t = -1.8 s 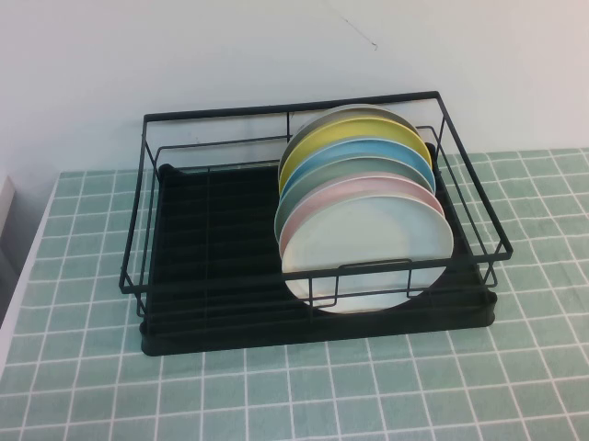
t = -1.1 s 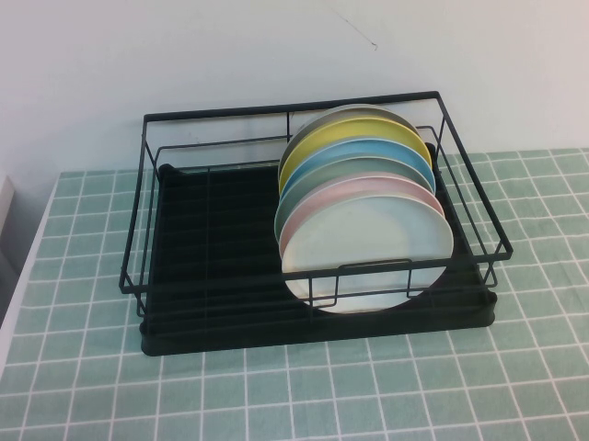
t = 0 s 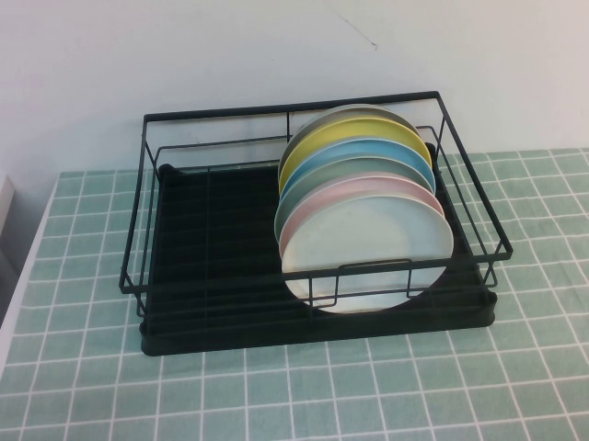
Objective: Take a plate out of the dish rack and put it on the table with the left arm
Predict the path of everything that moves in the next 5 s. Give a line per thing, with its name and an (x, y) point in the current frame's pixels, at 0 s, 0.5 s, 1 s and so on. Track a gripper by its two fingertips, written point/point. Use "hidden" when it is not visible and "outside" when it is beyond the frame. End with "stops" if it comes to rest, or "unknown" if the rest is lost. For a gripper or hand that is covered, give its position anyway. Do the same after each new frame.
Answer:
robot's left gripper: outside outside outside outside outside outside (118, 222)/(120, 223) (268, 161)/(294, 199) (349, 175)/(371, 217) (351, 180)/(373, 219) (355, 186)/(379, 222)

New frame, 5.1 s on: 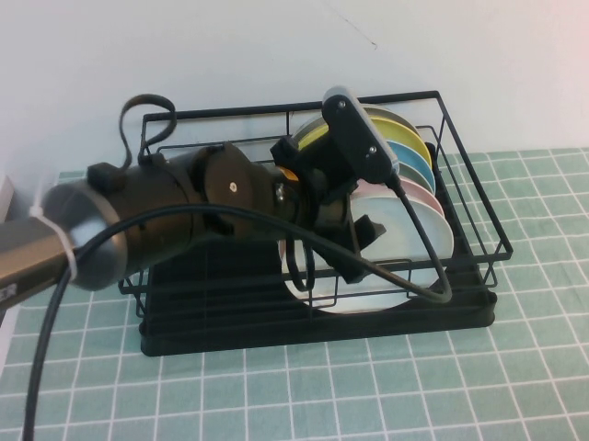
white plate: (367, 254) (375, 250) (394, 175) (423, 287) (413, 360) (366, 374) (352, 380) (357, 390) stops
robot's left gripper: (355, 197)/(379, 232) (362, 214)/(369, 224) (359, 133)/(370, 144) (366, 275)/(378, 280) (374, 337)/(384, 335) (316, 372)/(325, 368) (285, 368)/(326, 355) (275, 323)/(318, 315) (258, 262)/(266, 265) (160, 347)/(160, 347) (148, 354)/(148, 354)

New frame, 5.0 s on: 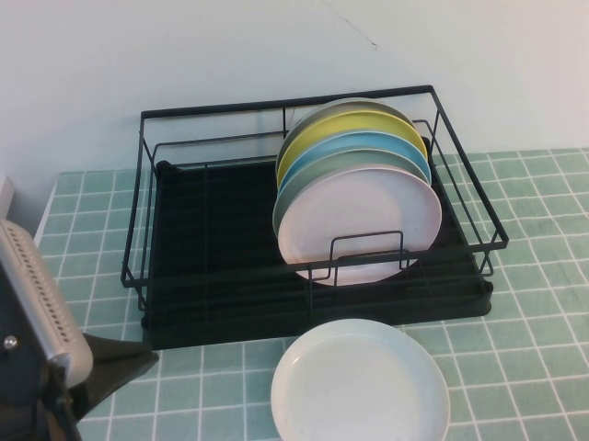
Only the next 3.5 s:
robot's left gripper: (148, 354)/(148, 354) (142, 345)/(143, 345) (52, 330)/(52, 330) outside outside outside outside outside

